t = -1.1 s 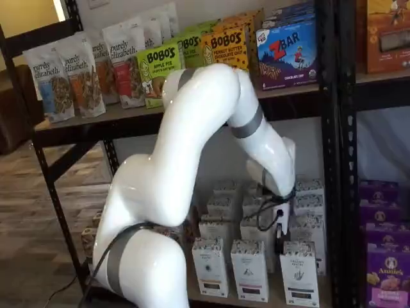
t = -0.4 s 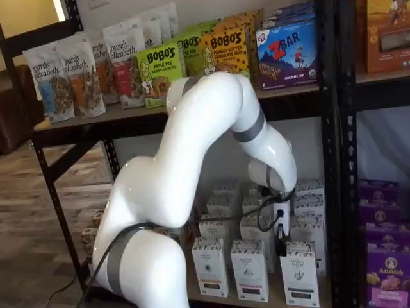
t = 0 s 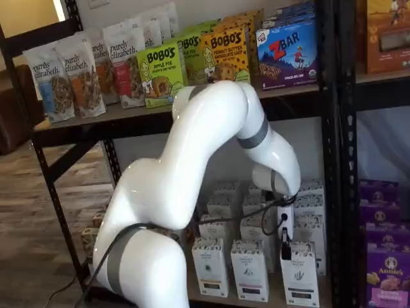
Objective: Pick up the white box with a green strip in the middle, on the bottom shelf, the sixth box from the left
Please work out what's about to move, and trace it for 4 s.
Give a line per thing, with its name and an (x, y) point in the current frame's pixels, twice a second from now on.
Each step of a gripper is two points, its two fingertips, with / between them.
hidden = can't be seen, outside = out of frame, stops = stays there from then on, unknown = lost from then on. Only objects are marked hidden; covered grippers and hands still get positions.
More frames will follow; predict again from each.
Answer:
white box with green strip: (300, 275) (300, 275) (300, 275) (300, 275) (300, 276) (299, 277) (295, 277) (283, 276) (270, 275)
gripper: (286, 256)/(287, 237) (290, 260)/(291, 240) (291, 265)/(292, 246) (291, 268)/(292, 249) (292, 268)/(293, 253) (292, 268)/(292, 257) (289, 267)/(290, 255) (276, 267)/(277, 255) (257, 262)/(259, 249)

